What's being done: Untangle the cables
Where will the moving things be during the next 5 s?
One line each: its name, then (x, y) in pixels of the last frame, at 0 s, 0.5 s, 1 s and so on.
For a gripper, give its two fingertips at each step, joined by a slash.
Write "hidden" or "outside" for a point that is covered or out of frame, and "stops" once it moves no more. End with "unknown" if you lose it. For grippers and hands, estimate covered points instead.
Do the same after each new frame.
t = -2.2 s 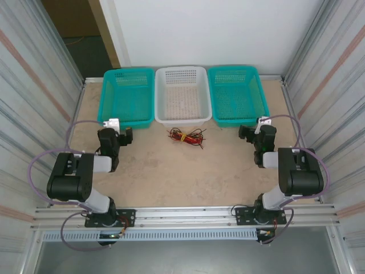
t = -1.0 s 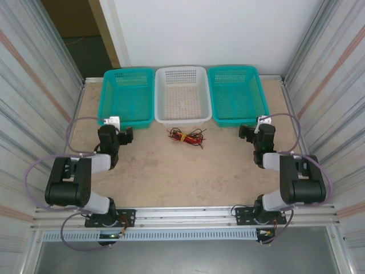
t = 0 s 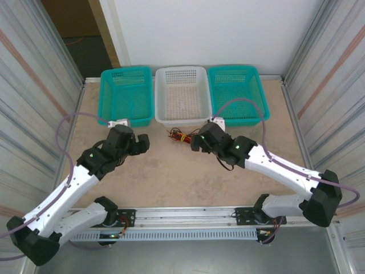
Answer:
red and black cable bundle: (186, 137) (186, 137) (186, 137) (183, 138) (184, 141) (183, 144) (174, 147) (169, 152) stops
yellow cable: (183, 137) (183, 137) (183, 137) (180, 138) (182, 142) (182, 147) (174, 151) (168, 155) stops
black cable: (188, 136) (188, 136) (187, 137) (184, 137) (184, 141) (183, 142) (174, 144) (169, 151) (169, 153) stops
black cable: (186, 136) (186, 136) (186, 137) (183, 137) (184, 141) (183, 143) (174, 146) (169, 151) (169, 154) stops
robot's left gripper: (123, 142)/(145, 139) (138, 139)/(157, 135) (140, 144)/(158, 140) (141, 144)/(160, 140) (142, 140)/(161, 135) (149, 129)/(165, 124) (164, 135)/(175, 130) (169, 142)/(177, 137) (171, 146)/(177, 142) (170, 151)/(176, 147) (172, 150)/(176, 145)
robot's right gripper: (197, 139)/(218, 139) (176, 134)/(191, 130) (179, 136)/(192, 132) (183, 135)/(187, 133) (189, 137)/(190, 137) (195, 130)/(196, 130) (182, 133)/(183, 132) (177, 137)/(177, 136) stops

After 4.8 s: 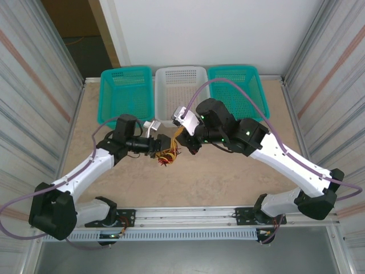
red and black cable bundle: (168, 154) (171, 156) (161, 154) (156, 151) (154, 149) (159, 149) (161, 152) (159, 161) (158, 164) (156, 166) (156, 168)
yellow cable: (168, 157) (171, 159) (161, 156) (155, 153) (154, 151) (160, 152) (163, 156) (163, 164) (161, 167) (159, 168) (157, 169)
black cable: (168, 153) (171, 155) (161, 153) (156, 151) (155, 149) (158, 147) (159, 150) (157, 160) (155, 163) (154, 164) (154, 167)
black cable: (168, 154) (171, 156) (161, 154) (156, 151) (154, 149) (158, 148) (160, 151) (158, 160) (156, 163) (155, 165) (155, 167)
robot's left gripper: (170, 152)/(176, 147) (174, 147)/(175, 146) (162, 140)/(162, 139) (147, 134)/(148, 133) (144, 132)/(145, 132) (135, 139)/(149, 128) (152, 148)/(163, 137) (150, 162)/(161, 150) (149, 166)/(161, 153) (147, 168)/(158, 155) (155, 165)/(160, 158)
robot's right gripper: (176, 136)/(176, 136) (175, 136)/(176, 135) (179, 135)/(188, 127) (164, 137)/(180, 133) (164, 135)/(166, 135) (168, 136)/(168, 136) (164, 143)/(164, 143) (159, 150)/(160, 150) (158, 154)/(158, 153) (156, 154)/(157, 153) (153, 155)/(154, 155)

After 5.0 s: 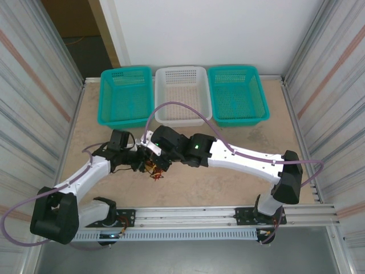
red and black cable bundle: (156, 168) (156, 159) (153, 138) (145, 132) (151, 141) (158, 142) (154, 121) (152, 118) (144, 137) (135, 148) (157, 154)
yellow cable: (157, 170) (159, 160) (161, 140) (152, 137) (155, 134) (173, 134) (165, 132) (153, 132) (180, 121) (235, 102) (235, 90)
black cable: (154, 167) (155, 159) (153, 140) (145, 134) (151, 143) (158, 144) (155, 124) (152, 121) (145, 139) (138, 150) (162, 155)
black cable: (155, 167) (156, 159) (153, 138) (144, 132) (151, 141) (157, 143) (154, 122) (151, 118) (144, 138) (136, 149) (156, 154)
robot's left gripper: (156, 164)/(160, 158) (159, 153)/(160, 151) (151, 127)/(151, 125) (133, 123)/(133, 121) (143, 133)/(145, 131) (152, 130)/(154, 130) (150, 111)/(151, 110) (144, 110)/(145, 108) (132, 128)/(133, 126) (125, 142)/(126, 141) (159, 152)/(161, 151)
robot's right gripper: (153, 155)/(154, 155) (158, 144)/(159, 144) (185, 134)/(186, 134) (161, 151)/(162, 151) (160, 114)/(161, 113) (202, 112)/(202, 112) (178, 155)/(179, 155) (144, 155)/(145, 154) (224, 97)/(225, 97) (266, 96)/(267, 96) (281, 78)/(282, 79)

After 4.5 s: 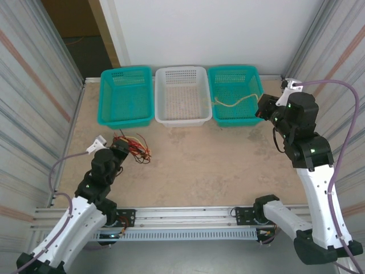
red and black cable bundle: (134, 148) (156, 153) (177, 159) (184, 160) stops
yellow cable: (235, 103) (235, 91) (235, 79) (234, 72) (235, 85) (238, 96) stops
black cable: (136, 150) (161, 155) (185, 159) (193, 160) stops
black cable: (135, 149) (155, 154) (176, 159) (182, 160) stops
robot's left gripper: (124, 141)/(125, 140) (155, 152)/(156, 151) (167, 148)/(183, 145) (146, 146)/(163, 143) (146, 149)/(163, 146) (145, 155)/(160, 151) (152, 162)/(163, 158) (169, 163)/(177, 161) (174, 159)/(177, 159) (173, 162)/(180, 162) (172, 161)/(181, 161)
robot's right gripper: (264, 96)/(265, 96) (281, 80)/(282, 80) (280, 69)/(280, 70) (270, 66)/(270, 66) (261, 80)/(266, 85) (249, 93)/(260, 99) (195, 160)/(205, 161) (186, 161)/(195, 161) (192, 148)/(209, 148) (199, 144)/(214, 146) (189, 163)/(199, 163)

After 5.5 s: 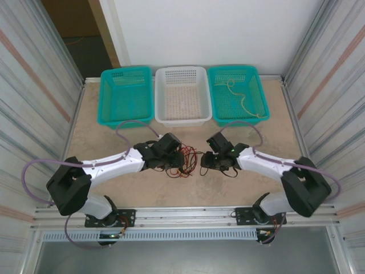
red and black cable bundle: (184, 160) (184, 160) (184, 160) (184, 160) (186, 157) (204, 144) (209, 143) stops
black cable: (196, 161) (195, 160) (198, 162) (199, 162) (202, 143) (212, 117) (203, 108) (192, 107) (185, 95) (181, 92) (186, 94)
black cable: (182, 160) (182, 160) (182, 160) (182, 160) (185, 158) (207, 143) (213, 141) (213, 141) (213, 141) (211, 141) (208, 139)
robot's left gripper: (173, 162)/(182, 161) (172, 162)/(182, 161) (171, 161)/(180, 160) (171, 161)/(182, 160) (173, 163)/(181, 162) (169, 161)/(181, 161) (175, 113)/(193, 122) (185, 104)/(185, 104) (172, 71)/(172, 71) (168, 89)/(184, 86) (170, 119)/(184, 121)
robot's right gripper: (204, 163)/(212, 164) (198, 159)/(207, 160) (196, 162)/(206, 163) (203, 166)/(210, 166) (211, 139)/(212, 139) (225, 112)/(225, 112) (210, 110)/(211, 110) (203, 111)/(204, 111) (226, 114)/(241, 116) (220, 131)/(233, 132) (217, 137)/(217, 137)

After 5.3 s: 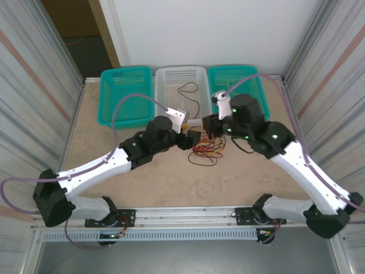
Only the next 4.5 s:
black cable: (206, 139) (199, 134) (193, 132) (190, 132) (192, 134) (202, 143) (194, 118) (184, 98) (184, 102) (184, 105)
robot's left gripper: (188, 126)/(200, 132) (192, 125)/(203, 133) (169, 121)/(185, 126) (173, 135)/(183, 135) (180, 138)/(181, 138) (188, 155)/(188, 155) (186, 137)/(187, 137) (173, 75)/(175, 74) (162, 99)/(174, 94) (156, 123)/(168, 121)
robot's right gripper: (202, 120)/(203, 120) (202, 106)/(202, 106) (203, 104)/(204, 104) (203, 106)/(203, 105) (209, 104)/(209, 104) (243, 109)/(243, 109) (235, 108)/(243, 113) (234, 120)/(246, 127) (210, 144)/(220, 146) (202, 154)/(208, 153)

